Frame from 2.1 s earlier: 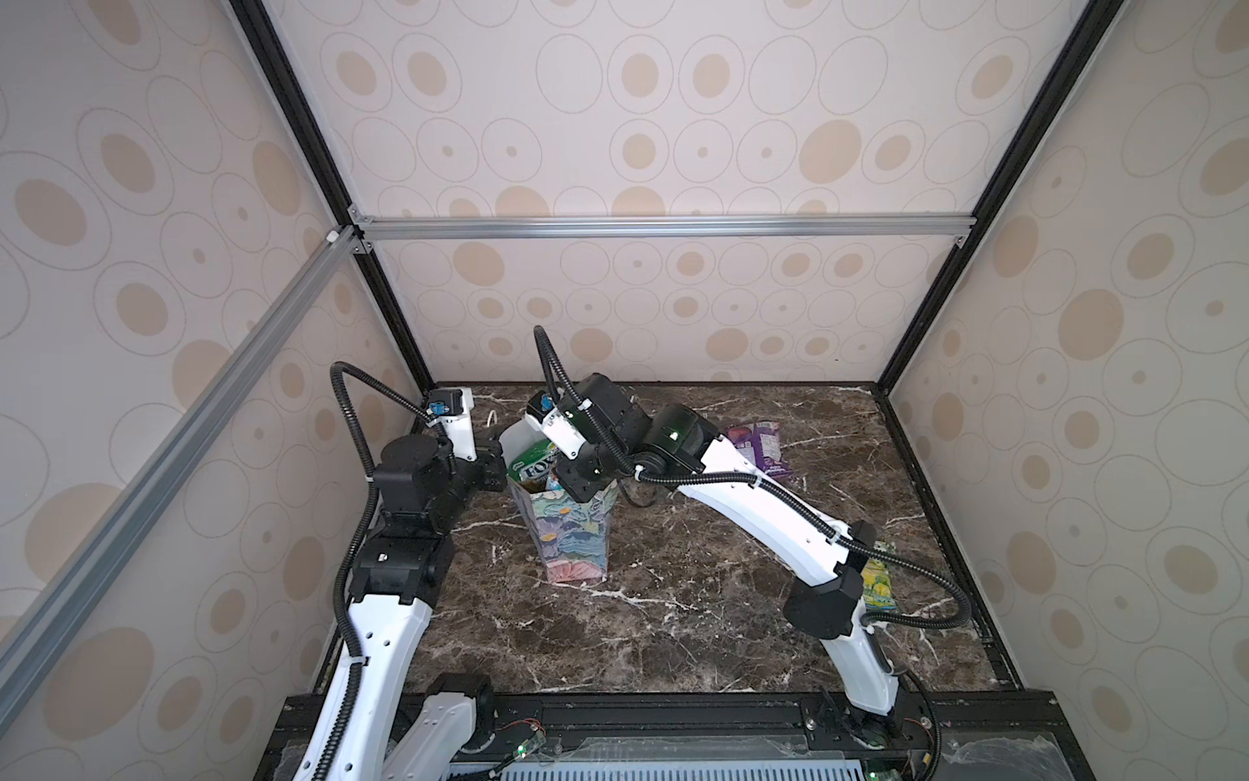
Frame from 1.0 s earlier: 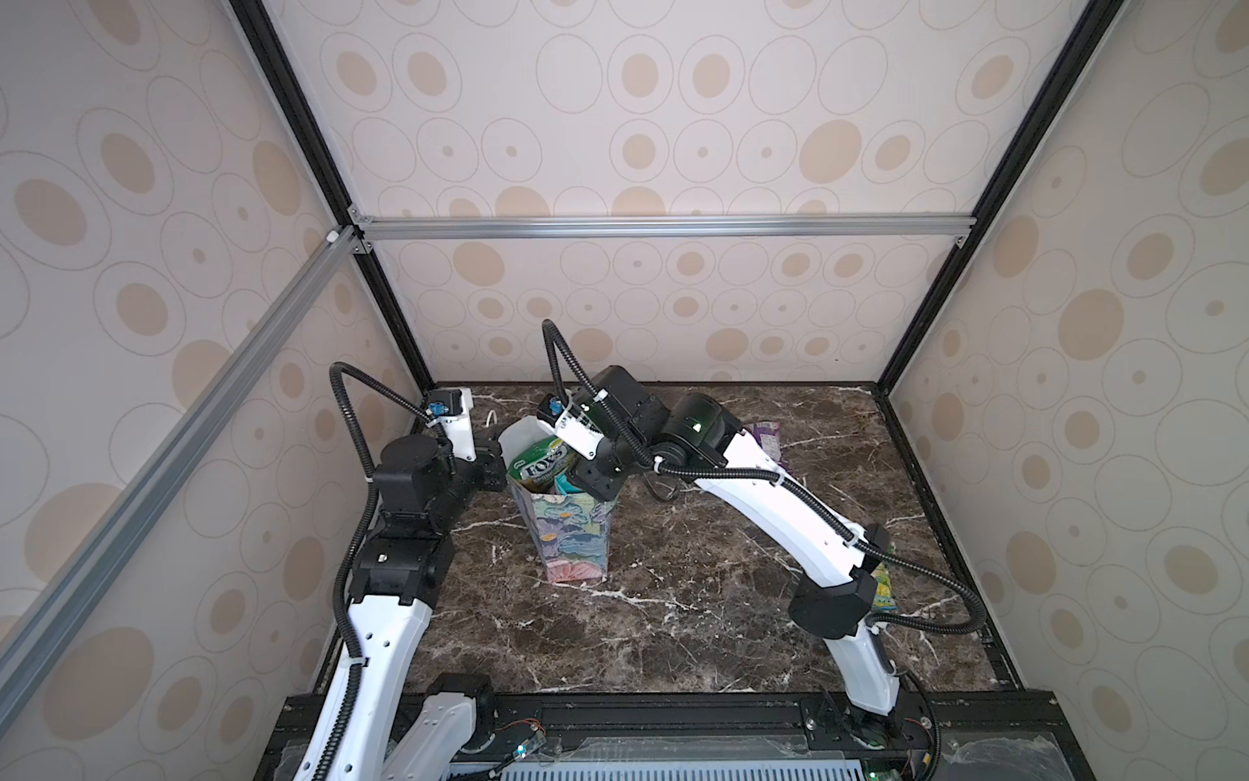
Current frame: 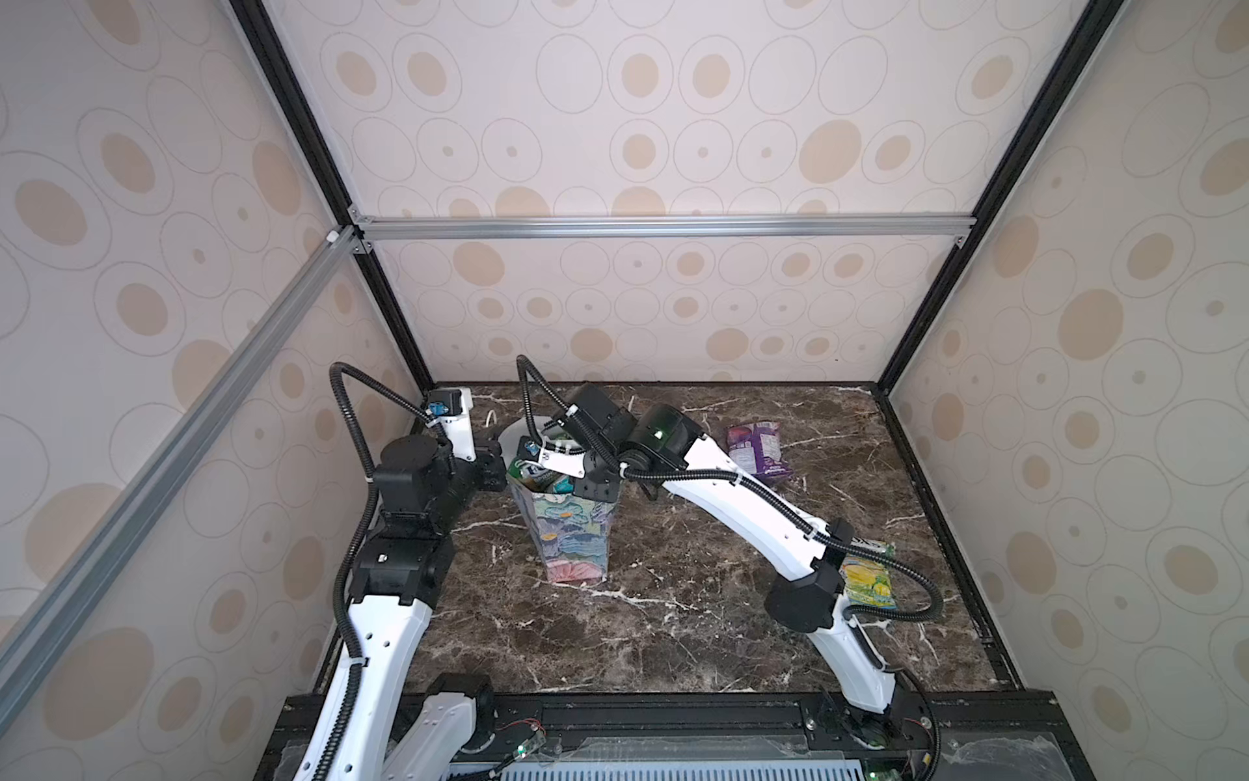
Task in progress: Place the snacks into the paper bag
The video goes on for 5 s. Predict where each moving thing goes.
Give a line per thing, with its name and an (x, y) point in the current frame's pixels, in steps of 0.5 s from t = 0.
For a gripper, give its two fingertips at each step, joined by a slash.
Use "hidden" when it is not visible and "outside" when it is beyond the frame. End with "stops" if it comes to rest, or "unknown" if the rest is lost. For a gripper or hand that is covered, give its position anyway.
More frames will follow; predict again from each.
yellow-green Fox's candy packet: (859, 576) (859, 576) hidden hidden hidden hidden hidden (859, 576) (857, 573) (853, 571) (811, 558)
robot's right gripper: (573, 473)/(576, 460) (570, 469)/(570, 469) (572, 438)/(572, 438) (557, 452)/(574, 418) (569, 438)/(582, 418) (675, 434)/(696, 417) (770, 470)/(796, 466) (810, 520)/(845, 527) (838, 536)/(879, 563) (847, 541)/(886, 577) (802, 539)/(833, 568)

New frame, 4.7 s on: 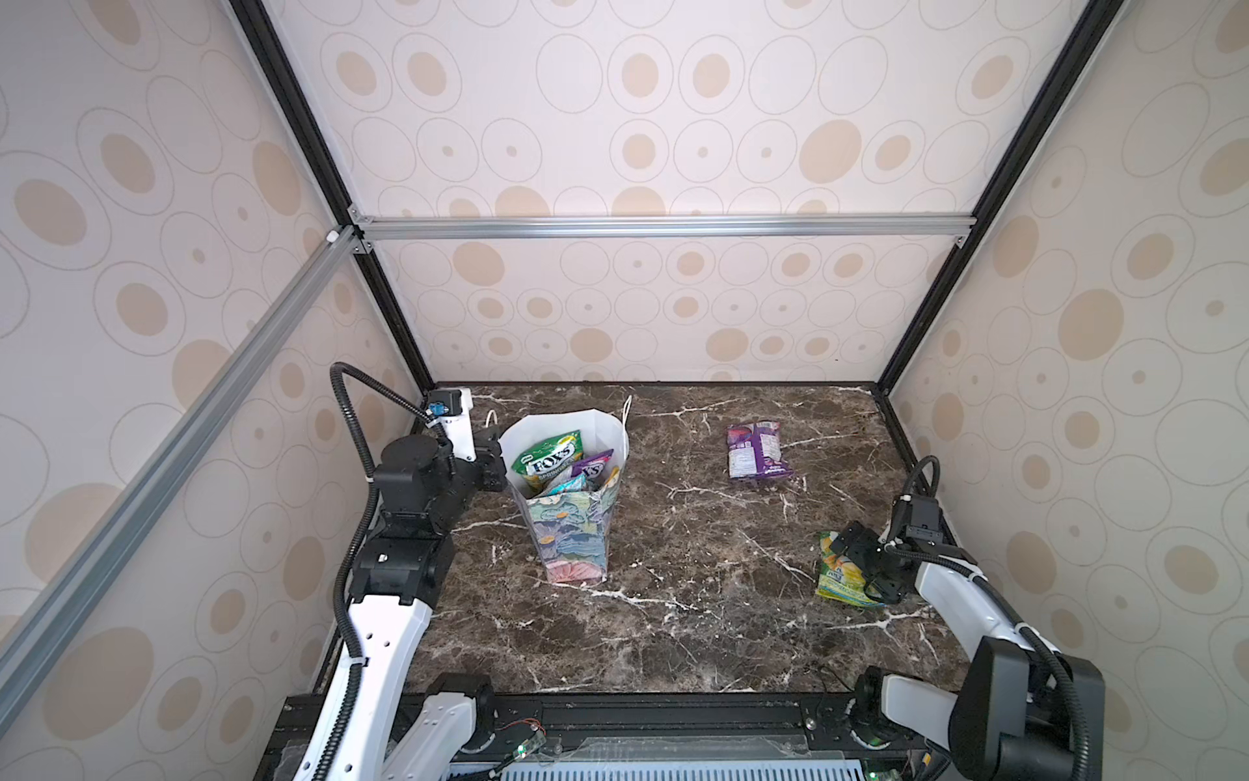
yellow-green Fox's candy packet: (851, 570) (784, 551) stops
robot's right gripper: (837, 542)/(872, 576) (766, 545)/(797, 567) (783, 531)/(817, 549) (812, 553)/(830, 576) (812, 559)/(827, 580) (819, 565)/(830, 583) (818, 557)/(824, 567) (822, 556)/(822, 556) (833, 539)/(846, 560) (822, 539)/(832, 563) (821, 532)/(830, 555)

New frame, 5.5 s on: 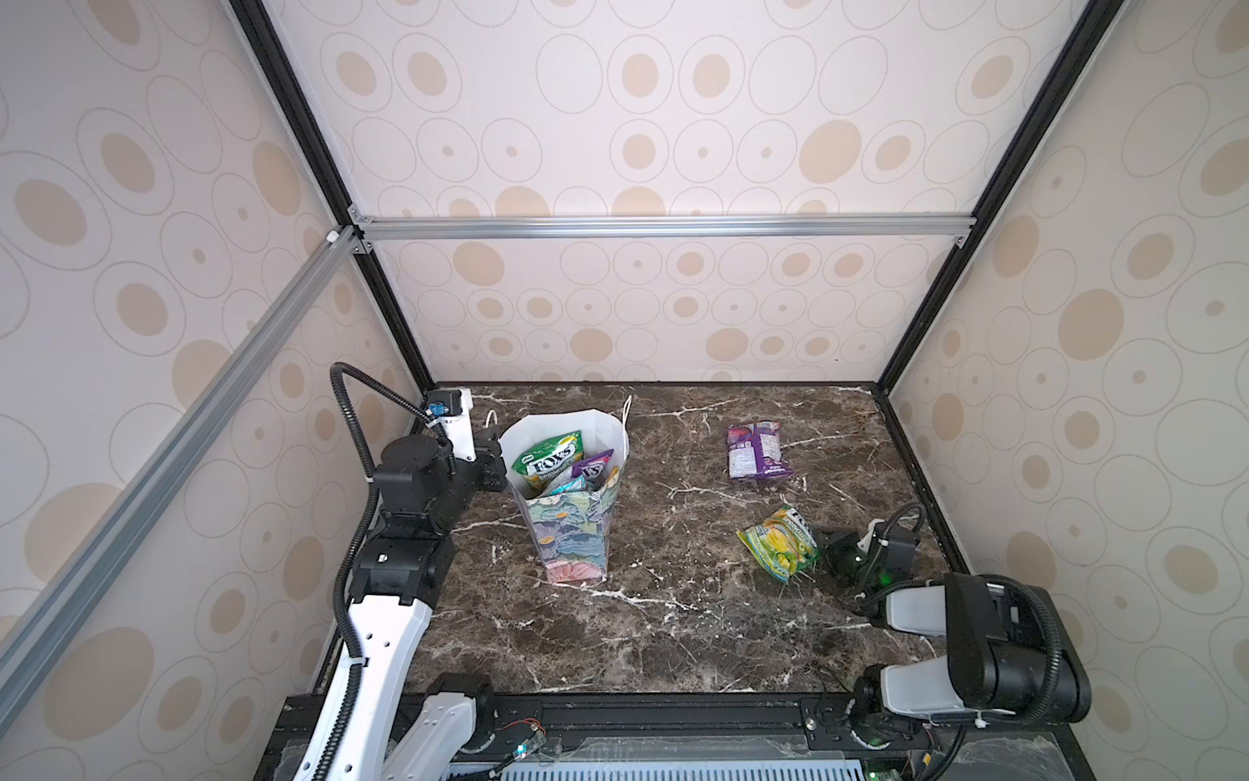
yellow-green Fox's candy packet: (781, 543) (784, 539) (790, 528) (782, 511) (749, 480) (697, 437) (635, 413) (579, 415) (551, 424) (554, 453) (560, 455)
robot's right gripper: (817, 530)/(820, 540) (823, 520)/(823, 520) (810, 492)/(810, 492) (794, 485)/(794, 485) (759, 444)/(759, 444) (700, 403)/(700, 403) (640, 377)/(640, 377) (565, 368)/(565, 368) (537, 380)/(537, 380) (546, 411)/(546, 411) (545, 413)/(545, 413)

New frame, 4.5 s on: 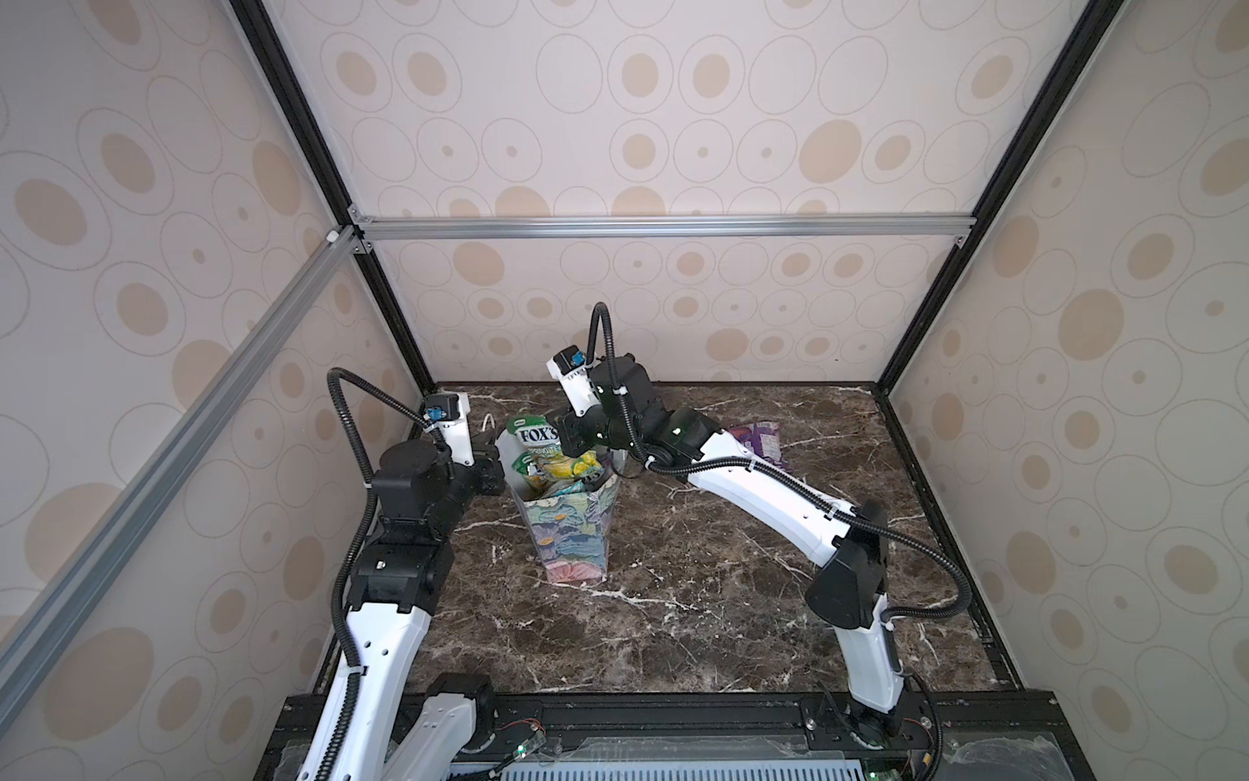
robot's right gripper: (546, 411)/(546, 411) (545, 413)/(545, 413) (548, 419)/(548, 419) (543, 415)/(565, 404) (544, 432)/(548, 428) (553, 440)/(554, 439) (540, 451)/(553, 440) (582, 399)/(601, 383) (706, 416)/(725, 411) (766, 428)/(787, 431) (788, 451)/(809, 461)

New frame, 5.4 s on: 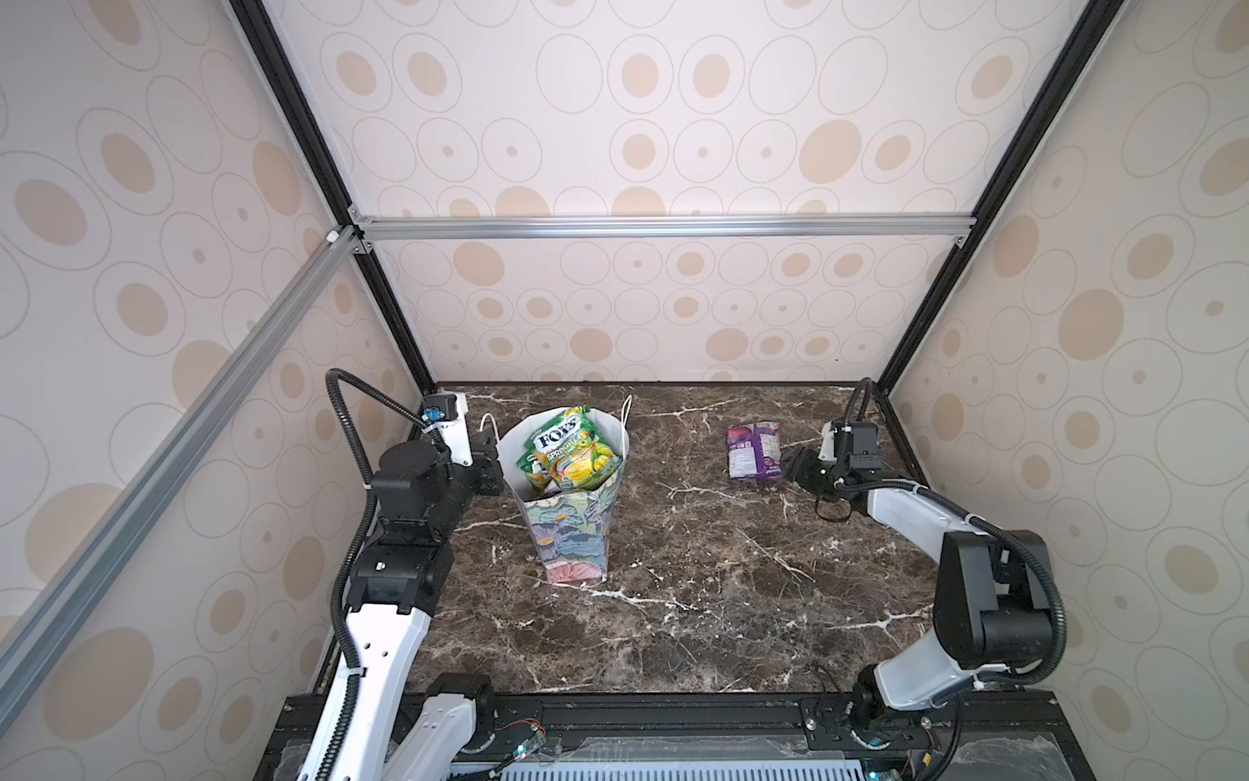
purple snack packet: (757, 451) (757, 451) (757, 451) (757, 451) (761, 449) (767, 446) (772, 444) (763, 417) (733, 389) (700, 385) (634, 379)
robot's right gripper: (785, 461)/(806, 473) (783, 470)/(803, 484) (781, 461)/(798, 475) (778, 459)/(793, 474) (780, 461)/(785, 466) (785, 459)/(785, 459) (789, 433)/(789, 434) (780, 409)/(780, 409) (756, 377)/(756, 377) (711, 360)/(711, 359) (636, 348)/(636, 348)

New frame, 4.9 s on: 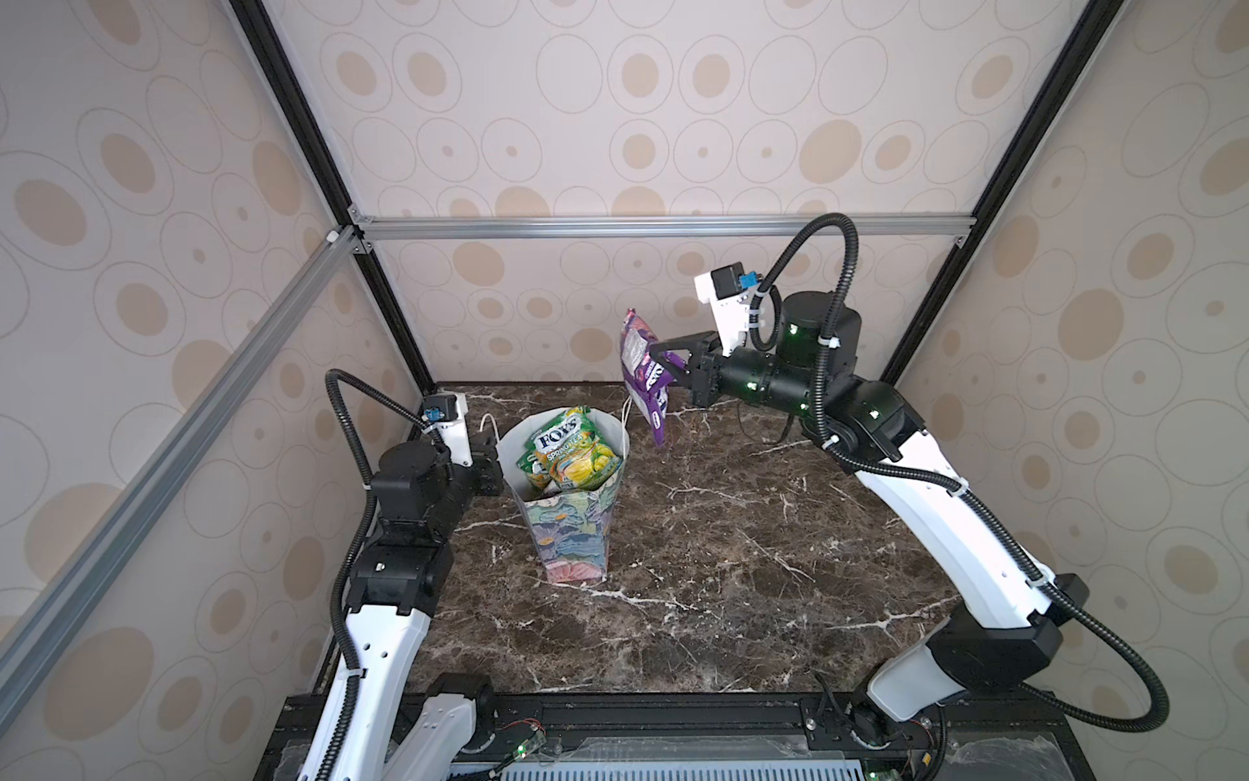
purple snack packet: (650, 373) (570, 402) (562, 438) (557, 459) (554, 464) stops
robot's right gripper: (655, 347)/(655, 347) (576, 373)/(576, 373) (549, 426)/(549, 426) (569, 414)/(569, 414) (532, 437)/(532, 437) (562, 420)/(579, 398) (538, 456)/(546, 440) (554, 463)/(555, 460) (558, 456)/(568, 441) (612, 412)/(644, 393) (621, 424)/(660, 410)

